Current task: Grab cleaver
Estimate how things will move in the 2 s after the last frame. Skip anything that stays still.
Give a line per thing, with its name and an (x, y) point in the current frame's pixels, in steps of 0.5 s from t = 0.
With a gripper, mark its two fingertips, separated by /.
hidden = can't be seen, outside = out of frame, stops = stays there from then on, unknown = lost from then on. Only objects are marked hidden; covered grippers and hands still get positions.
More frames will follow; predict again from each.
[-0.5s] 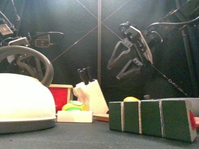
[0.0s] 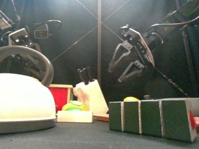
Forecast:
robot's left gripper: (49, 75)/(49, 68) (55, 58)/(57, 51) (58, 60)/(65, 54) (70, 63)/(78, 58) (76, 71)/(84, 68)
robot's right gripper: (112, 65)/(121, 76) (108, 62)/(119, 74) (100, 65)/(110, 74) (104, 80)/(116, 86) (103, 83)/(114, 89)

